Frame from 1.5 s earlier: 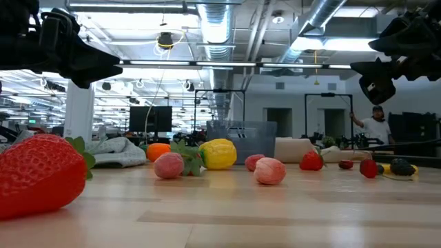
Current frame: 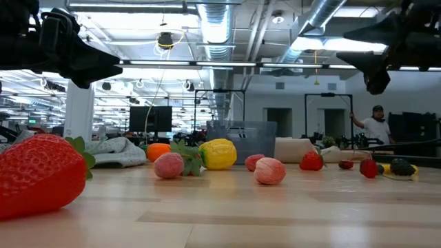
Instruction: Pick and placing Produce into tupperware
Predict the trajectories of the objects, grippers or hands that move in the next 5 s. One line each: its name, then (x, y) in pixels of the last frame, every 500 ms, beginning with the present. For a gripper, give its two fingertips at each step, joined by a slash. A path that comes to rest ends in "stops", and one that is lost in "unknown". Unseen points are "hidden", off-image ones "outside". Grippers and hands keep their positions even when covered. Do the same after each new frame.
robot's right gripper: (343, 36)/(337, 55) (342, 35)/(337, 51) (336, 42)/(333, 54) (341, 72)/(347, 82) (346, 103)/(356, 111) (353, 134)/(367, 137) (351, 149)/(365, 150) (345, 147)/(354, 147) (348, 148)/(354, 148) (353, 151)/(359, 152) (356, 151)/(356, 151)

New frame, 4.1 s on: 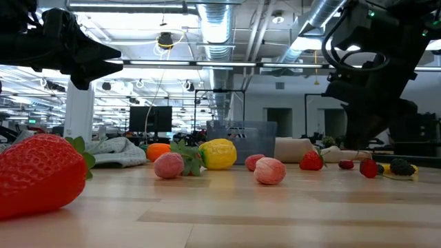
small red cherry with stem: (346, 165) (346, 165) (346, 164) (333, 158) (291, 114) (264, 96) (238, 116) hidden hidden hidden hidden
robot's left gripper: (122, 69)/(121, 58) (122, 69)/(121, 58) (122, 69)/(121, 58) (122, 69)/(121, 58) (122, 69)/(121, 58) (122, 69)/(121, 58) (122, 70)/(121, 59) (122, 70)/(121, 59) (122, 72)/(120, 62) (125, 69)/(125, 62) (150, 88)/(149, 85)
robot's right gripper: (348, 148)/(354, 149) (353, 151)/(359, 152) (356, 151)/(356, 151) (344, 147)/(345, 147) (301, 101)/(302, 102) (273, 87)/(274, 88) (246, 108)/(247, 109) (228, 105)/(229, 106) (231, 67)/(232, 69) (233, 51)/(233, 53) (235, 42)/(235, 45)

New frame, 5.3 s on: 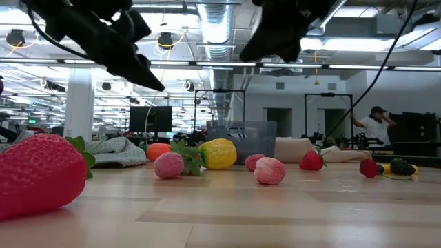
orange toy carrot: (163, 153) (163, 153) (163, 153) (163, 153) (163, 153) (163, 153) (163, 153) (163, 153) (165, 152) (172, 146) (183, 134)
robot's left gripper: (163, 90)/(158, 87) (166, 94)/(162, 91) (161, 135)/(161, 132) (168, 138)/(164, 133) (164, 140)/(161, 139) (165, 142)/(159, 140) (162, 155)/(154, 156) (158, 160)/(151, 162) (158, 160)/(153, 161) (165, 154)/(162, 154) (174, 142)/(173, 143)
robot's right gripper: (244, 59)/(244, 61) (248, 68)/(248, 70) (247, 58)/(247, 60) stops

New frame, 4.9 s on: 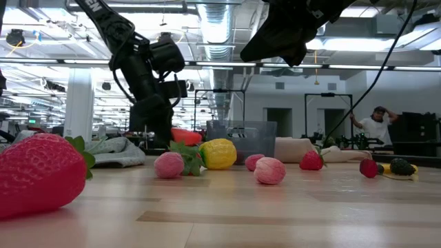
orange toy carrot: (182, 137) (188, 124) (194, 111) (216, 87) (222, 80) (227, 86) (233, 95) (235, 112) (235, 143) (234, 156) (234, 156)
robot's left gripper: (173, 144)/(172, 145) (175, 139)/(174, 141) (189, 117)/(190, 119) (214, 95)/(216, 92) (219, 89)/(221, 85) (221, 86)/(222, 81) (231, 107)/(232, 101) (234, 109)/(234, 103) (236, 91)/(234, 81) (218, 48)/(210, 34) (191, 26)/(183, 11)
robot's right gripper: (244, 56)/(245, 58) (245, 57)/(245, 59) (244, 57)/(245, 60) (244, 57)/(245, 59) (244, 57)/(244, 59) (243, 56)/(243, 58) (243, 54)/(243, 57) (244, 54)/(244, 57) (239, 46)/(239, 48) (244, 35)/(245, 37) outside/(271, 2)

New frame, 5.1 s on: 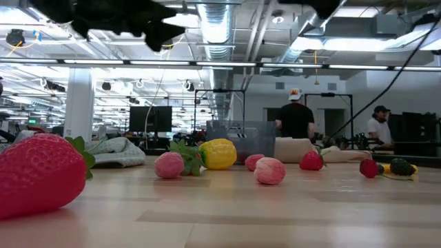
robot's left gripper: (184, 31)/(176, 17) (174, 34)/(163, 19) (172, 39)/(164, 25) (173, 45)/(170, 32) (169, 63)/(167, 51) (168, 62)/(166, 48) stops
robot's right gripper: (281, 2)/(281, 4) (311, 65)/(311, 66) (308, 90)/(309, 91) (317, 110)/(317, 111) (329, 122)/(329, 122) (334, 132)/(334, 134) (333, 153)/(333, 155) (334, 168)/(333, 169) (331, 166)/(330, 167) (322, 157)/(320, 158) (324, 159)/(324, 159)

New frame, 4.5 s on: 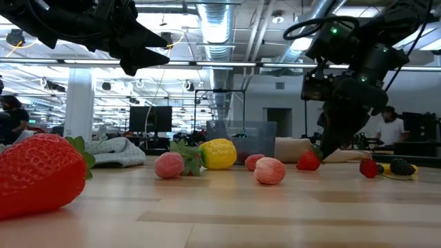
red strawberry with green leaves: (309, 160) (306, 156) (302, 154) (295, 157) (296, 158) (294, 158) (291, 158) (285, 157) (283, 157) stops
robot's right gripper: (322, 157)/(320, 158) (324, 159)/(324, 159) (310, 145)/(310, 145) (286, 113)/(286, 113) (308, 125)/(307, 128) (300, 135)/(305, 138) (293, 142)/(298, 145) (298, 171)/(301, 169) (303, 166)/(308, 168) (289, 157)/(303, 166) (282, 154)/(296, 162)

